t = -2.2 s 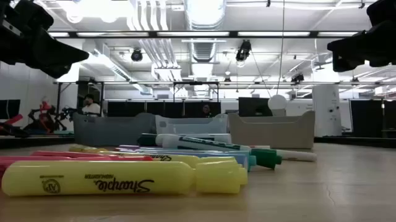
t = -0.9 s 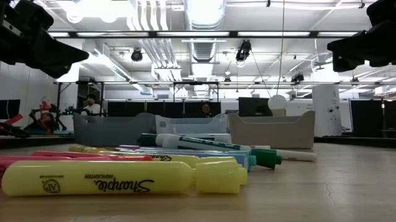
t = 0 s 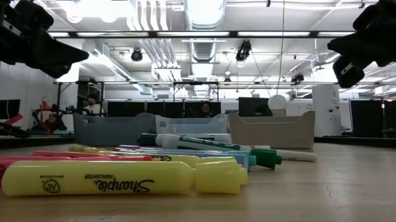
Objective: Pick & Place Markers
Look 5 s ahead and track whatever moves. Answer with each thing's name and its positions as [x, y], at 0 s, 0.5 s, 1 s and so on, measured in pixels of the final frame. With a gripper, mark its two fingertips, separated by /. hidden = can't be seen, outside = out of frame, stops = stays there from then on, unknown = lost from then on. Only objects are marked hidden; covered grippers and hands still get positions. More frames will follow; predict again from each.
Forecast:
robot's left gripper: [82, 57]/[82, 57] [84, 44]/[84, 44] outside [83, 3]/[83, 3] [86, 11]/[85, 11] [79, 7]/outside stops
robot's right gripper: [330, 45]/[330, 45] [326, 25]/[326, 26] [316, 46]/[315, 48] [304, 53]/[299, 61] [261, 54]/[258, 59] [216, 72]/[214, 76] [202, 105]/[202, 107] [207, 130]/[207, 129] [217, 139]/[217, 137] [221, 144]/[221, 142] [222, 146]/[222, 144]

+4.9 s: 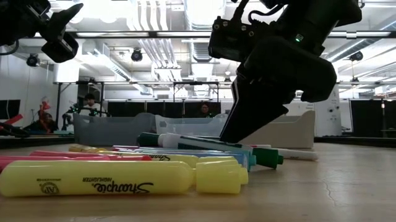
black Expo marker: [185, 142] [185, 142] [184, 143] [185, 144] [186, 144] [190, 144] [188, 132] [199, 110] [233, 99] [256, 101] [262, 109]
orange Crayola marker: hidden [191, 143] [188, 141] [188, 141] [185, 142] [179, 144] [177, 145] stops
yellow Sharpie highlighter: [124, 178] [123, 178] [122, 179] [122, 179] [120, 181] [114, 185] [97, 206] [80, 220] [96, 206] [109, 192] [114, 186]
yellow Sharpie highlighter: [165, 163] [164, 163] [163, 164] [163, 164] [162, 165] [158, 166] stops
coral red highlighter: [89, 163] [88, 163] [87, 163] [87, 163] [82, 164] [72, 166] [62, 169] stops
pink highlighter: [48, 168] [47, 169] [46, 170] [46, 170] [43, 171] [35, 173] [21, 180] [27, 177] stops
robot's right gripper: [222, 146]/[222, 144] [222, 146]/[221, 144] [221, 145]/[220, 143] [223, 149]/[223, 144] [223, 151]/[222, 147] [218, 167]/[218, 163] [215, 148]/[215, 144] [219, 115]/[220, 113] [251, 102]/[253, 99] [271, 101]/[274, 99] [275, 110]/[277, 108]

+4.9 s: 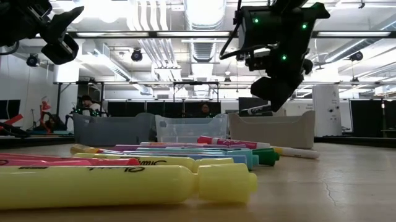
pink Crayola marker: [234, 144] [234, 144] [234, 144] [234, 144] [234, 144] [234, 144] [234, 144] [234, 144] [234, 144] [232, 144] [230, 125]
robot's right gripper: [275, 110]/[277, 108] [274, 111]/[277, 107] [271, 111]/[277, 105] [254, 94]/[258, 91] [236, 81]/[238, 82] [241, 104]/[243, 104] [242, 125]/[244, 125] [240, 126]/[242, 126] [242, 139]/[245, 138] [242, 153]/[243, 151] [239, 135]/[239, 133]

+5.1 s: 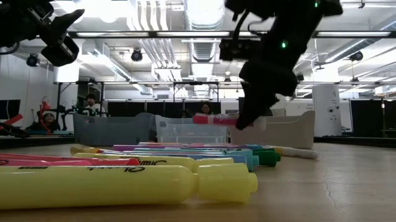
pink Crayola marker: [230, 121] [251, 88] [261, 90] [265, 104] [266, 114] hidden hidden hidden hidden hidden hidden
robot's right gripper: [239, 126]/[240, 124] [255, 87]/[257, 85] [269, 95]/[271, 91] [274, 113]/[275, 110] [273, 118]/[274, 115] [270, 117]/[273, 109] [251, 100]/[255, 94] [214, 81]/[217, 79] [182, 69]/[185, 71] [188, 119]/[192, 115] [182, 137]/[188, 132]

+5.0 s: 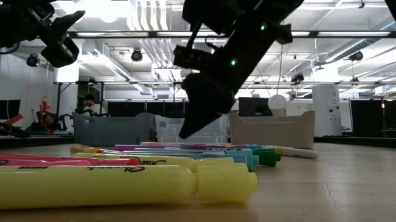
orange Crayola marker: [175, 147] [175, 147] [173, 146] [174, 144] [173, 143] [166, 134] [197, 115] [233, 92] [252, 90] [260, 100] [265, 107]
robot's right gripper: [182, 137]/[188, 132] [185, 154]/[190, 149] [187, 152]/[189, 150] [187, 152]/[189, 148] [186, 149]/[187, 147] [181, 140]/[182, 139] [211, 122]/[213, 120] [245, 90]/[247, 88] [262, 94]/[264, 92] [272, 106]/[273, 103] [274, 109]/[276, 106]

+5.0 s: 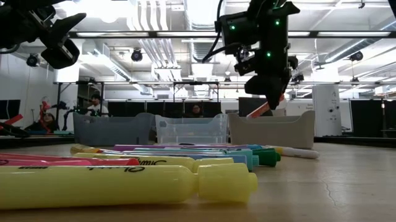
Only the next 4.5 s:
robot's right gripper: [274, 109]/[276, 106] [273, 109]/[275, 106] [271, 111]/[276, 104] [260, 99]/[265, 94] [234, 87]/[239, 85] [222, 69]/[220, 72] [260, 100]/[253, 100] [263, 139]/[256, 133] [264, 159]/[256, 151] [261, 162]/[259, 159]

